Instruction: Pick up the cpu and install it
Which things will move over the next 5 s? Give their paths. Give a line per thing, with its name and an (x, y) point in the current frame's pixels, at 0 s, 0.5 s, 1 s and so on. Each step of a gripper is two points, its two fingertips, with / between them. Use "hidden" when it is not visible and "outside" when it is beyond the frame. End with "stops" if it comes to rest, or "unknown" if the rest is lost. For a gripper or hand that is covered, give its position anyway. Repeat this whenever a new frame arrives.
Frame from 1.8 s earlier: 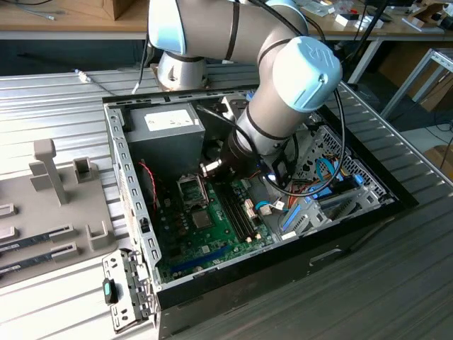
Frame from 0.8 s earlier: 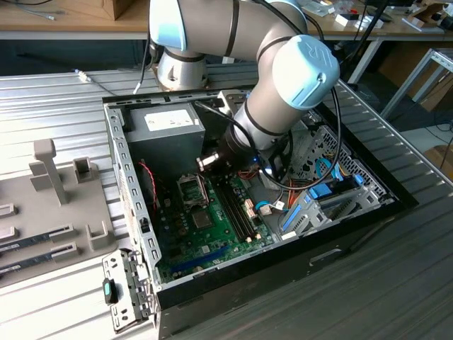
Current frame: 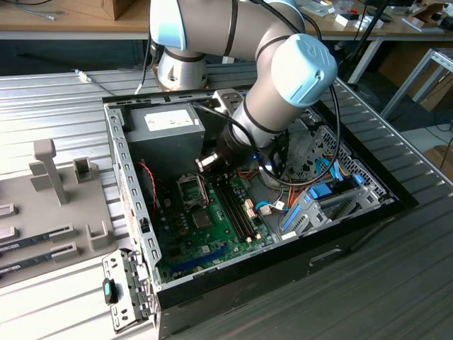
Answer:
gripper: (209, 179)/(208, 179) (207, 178)/(207, 178) (206, 177)/(205, 177) (205, 177)/(204, 177) (203, 175)/(203, 176) (202, 176)/(202, 177) (202, 177)/(202, 177) (202, 176)/(202, 176) (201, 172)/(201, 172) (202, 173)/(202, 173) (204, 178)/(204, 178)

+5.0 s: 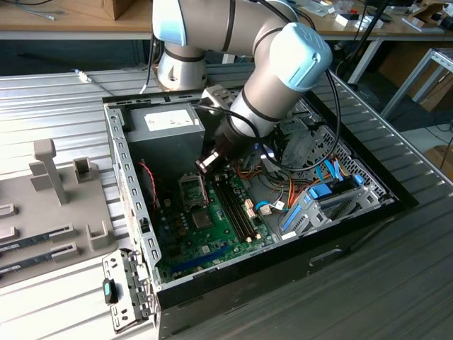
gripper: (204, 178)/(204, 178) (208, 184)/(208, 184) (210, 187)/(209, 187) (212, 191)/(212, 192) (215, 198)/(215, 198) (217, 202)/(217, 202) (217, 202)/(217, 202) (215, 196)/(215, 196) (216, 190)/(216, 190) (213, 186)/(213, 186) (212, 183)/(212, 183)

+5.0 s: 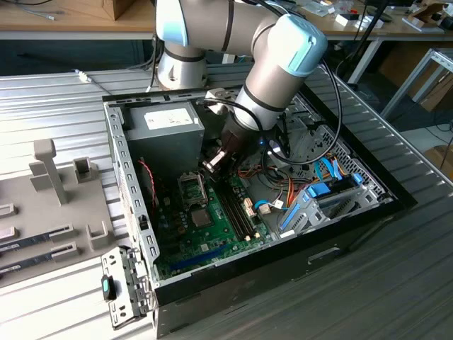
gripper: (212, 183)/(212, 183) (212, 181)/(212, 181) (210, 176)/(210, 176) (208, 171)/(207, 171) (206, 169)/(206, 169) (208, 172)/(207, 172) (206, 172)/(206, 172) (206, 175)/(206, 175) (205, 175)/(205, 175) (205, 174)/(205, 174) (204, 169)/(204, 169)

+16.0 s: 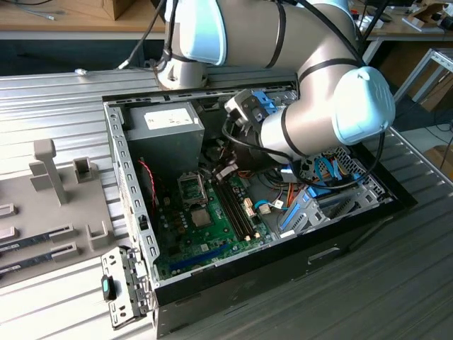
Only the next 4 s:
gripper: (211, 168)/(211, 168) (209, 168)/(209, 168) (210, 172)/(210, 172) (210, 172)/(210, 173) (209, 173)/(209, 173) (208, 176)/(207, 176) (206, 178)/(206, 178) (209, 179)/(209, 179) (214, 181)/(214, 181)

